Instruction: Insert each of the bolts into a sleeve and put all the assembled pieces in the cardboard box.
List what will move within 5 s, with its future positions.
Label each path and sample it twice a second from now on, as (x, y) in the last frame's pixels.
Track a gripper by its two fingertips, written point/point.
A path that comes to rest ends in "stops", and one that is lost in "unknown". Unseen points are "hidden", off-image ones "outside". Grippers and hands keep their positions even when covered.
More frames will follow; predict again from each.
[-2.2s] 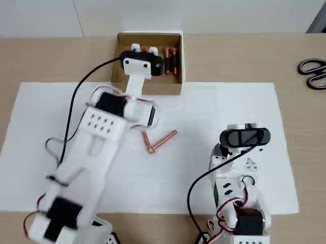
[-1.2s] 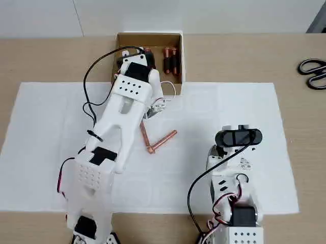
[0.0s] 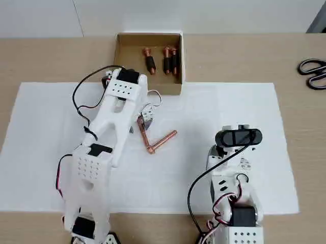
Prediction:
copper bolt: (144, 132) (145, 133) (155, 99) (158, 82) (152, 64) (166, 72) (178, 78) (189, 83) (197, 88) (201, 93) (203, 97)
black sleeve: (221, 150) (221, 150) (224, 136) (217, 122) (202, 113) (199, 111) hidden hidden hidden hidden hidden
left gripper: (132, 133)/(146, 130) (138, 128)/(146, 126) (150, 94)/(157, 92) (153, 78)/(162, 77) (147, 66)/(157, 65) (161, 71)/(174, 72) (173, 75)/(188, 78) (183, 78)/(199, 83) (191, 81)/(207, 88) (195, 86)/(210, 93) (198, 89)/(212, 97)
right gripper: (215, 146)/(226, 146) (215, 146)/(226, 146) (218, 133)/(229, 132) (210, 118)/(222, 116) (195, 110)/(208, 106) (192, 107)/(205, 103) stops

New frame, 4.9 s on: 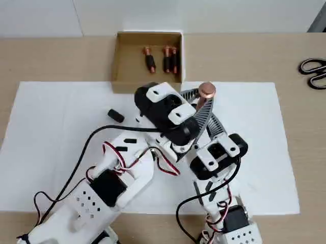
copper bolt: (203, 97) (202, 96) (197, 99) (197, 101) (199, 102) (201, 103) (205, 107) (211, 110) (216, 114) hidden hidden
left gripper: (198, 90)/(212, 97) (196, 88)/(211, 97) (190, 91)/(205, 102) (192, 94)/(206, 104) (194, 95)/(208, 105) (197, 96)/(210, 106) (173, 97)/(183, 105) (142, 99)/(150, 103) (112, 100)/(116, 102) (89, 99)/(93, 99) (85, 98)/(89, 99)
right gripper: (191, 109)/(204, 105) (190, 107)/(204, 103) (190, 107)/(205, 103) (190, 107)/(205, 103) (190, 107)/(205, 103) (190, 107)/(205, 103) (195, 109)/(210, 106) (202, 112)/(216, 109) (209, 114)/(222, 112) (201, 77)/(211, 75) (166, 55)/(176, 52)

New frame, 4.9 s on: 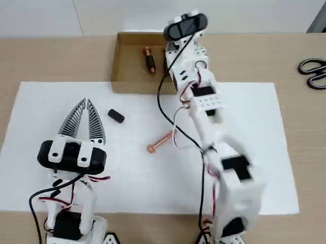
left gripper: (85, 98)/(89, 99) (86, 99)/(90, 99) (82, 101)/(85, 101) (71, 105)/(74, 105) (33, 115)/(37, 115) (4, 131)/(8, 129) (2, 131)/(7, 130) (2, 132)/(6, 130) (2, 132)/(6, 130) (20, 124)/(24, 123) (43, 121)/(47, 121)
right gripper: (169, 53)/(179, 51) (152, 59)/(162, 57) (152, 60)/(163, 57) (148, 64)/(161, 59) (134, 77)/(146, 72) (112, 96)/(122, 89) (110, 111)/(121, 104) (111, 120)/(121, 111) (112, 120)/(120, 112) (119, 105)/(125, 98) (139, 100)/(147, 94)

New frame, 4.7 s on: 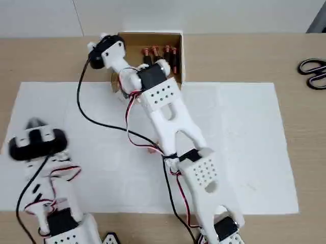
black sleeve: hidden hidden hidden (214, 113) (222, 114) (230, 104) (226, 103) (217, 111) (208, 119) hidden (192, 130)
left gripper: (33, 119)/(37, 118) (50, 123)/(54, 122) (67, 126)/(71, 126) (84, 130)/(88, 129) (99, 124)/(104, 124) (122, 120)/(128, 121) (118, 115)/(123, 115) (88, 100)/(93, 100) (58, 85)/(63, 85) (40, 99)/(44, 98) (23, 109)/(28, 109)
right gripper: (122, 95)/(129, 88) (151, 103)/(159, 97) (179, 111)/(190, 106) (208, 118)/(221, 115) (216, 117)/(229, 113) (222, 105)/(237, 102) (219, 104)/(233, 101) (211, 114)/(224, 111) (203, 124)/(214, 121) (192, 126)/(203, 124) (187, 126)/(199, 124)

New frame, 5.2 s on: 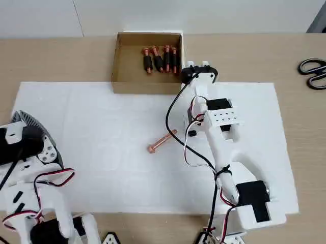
left gripper: (16, 111)/(20, 110) (16, 111)/(20, 110) (16, 111)/(20, 110) (16, 111)/(20, 110) (56, 124)/(61, 123) (95, 125)/(101, 125) (112, 125)/(120, 123) (138, 132)/(146, 129) (145, 124)/(156, 129) (147, 131)/(154, 141) (152, 140)/(156, 151)
right gripper: (186, 126)/(199, 124) (181, 129)/(197, 126) (186, 129)/(199, 126) (183, 127)/(194, 125) (176, 106)/(187, 104) (212, 121)/(223, 119) (243, 128)/(254, 129) (243, 129)/(255, 130) (253, 136)/(264, 138) stops

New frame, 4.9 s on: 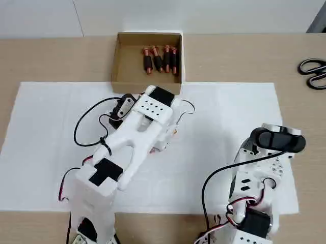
copper bolt: (162, 141) (162, 141) (161, 140) (159, 140) (160, 144) (160, 148) (160, 148) (160, 149) stops
left gripper: (152, 140)/(156, 151) (152, 141)/(154, 151) (152, 141)/(153, 151) (149, 138)/(149, 147) (153, 131)/(155, 138) (157, 119)/(162, 126) (149, 124)/(154, 133) (143, 137)/(146, 149) (150, 145)/(152, 158) (149, 146)/(150, 160) (148, 146)/(149, 159)

